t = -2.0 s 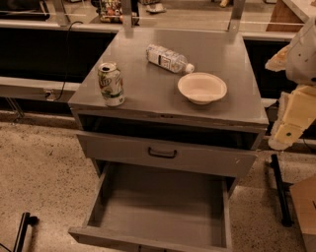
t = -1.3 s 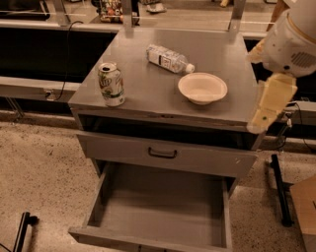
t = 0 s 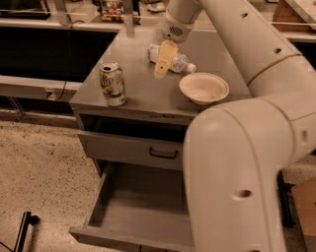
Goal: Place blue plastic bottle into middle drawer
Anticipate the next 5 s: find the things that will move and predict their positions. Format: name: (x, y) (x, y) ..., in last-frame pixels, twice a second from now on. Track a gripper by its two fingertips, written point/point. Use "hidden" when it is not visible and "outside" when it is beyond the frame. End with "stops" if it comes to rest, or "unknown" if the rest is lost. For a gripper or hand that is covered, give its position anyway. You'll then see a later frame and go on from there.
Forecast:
clear plastic bottle with blue label: (169, 59) (169, 59) (169, 59) (169, 59) (166, 61) (162, 63) (156, 60) (162, 31) (184, 13) (189, 19) (192, 22)
robot gripper: (159, 76)/(164, 36) (166, 64)/(173, 26) (164, 66)/(173, 31) (160, 75)/(170, 39) (160, 77)/(169, 48) (163, 76)/(169, 57) (160, 74)/(165, 57) (171, 48)/(177, 29) (196, 32)/(201, 10) (201, 38)/(205, 15) (203, 41)/(207, 17)

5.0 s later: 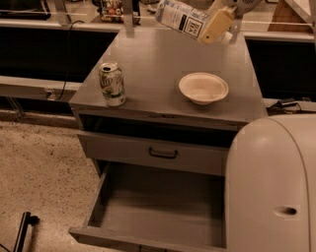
clear plastic bottle with blue label: (192, 22) (188, 15) (195, 7) (187, 23) (171, 40) (155, 64) (153, 100) (147, 118) (146, 153) (147, 179) (147, 180)
robot gripper: (203, 41)/(207, 17) (201, 36)/(205, 10) (209, 31)/(213, 1) (207, 51)/(211, 15) (192, 67)/(194, 29) (173, 93)/(177, 54) (164, 126)/(170, 92) (158, 143)/(165, 111) (156, 174)/(161, 144) (157, 197)/(161, 170) (157, 198)/(161, 170)

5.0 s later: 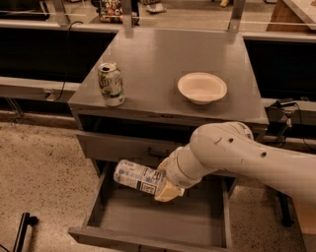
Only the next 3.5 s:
clear plastic bottle with blue label: (147, 180) (158, 197) (164, 209) (167, 208) (166, 208) (170, 203) (175, 198) (178, 188)
robot gripper: (157, 198)/(161, 170) (166, 213)/(170, 189) (171, 224)/(175, 201) (174, 222)/(177, 200) (173, 222)/(176, 200) (174, 231)/(176, 195) (175, 240)/(176, 190) (178, 249)/(177, 193)

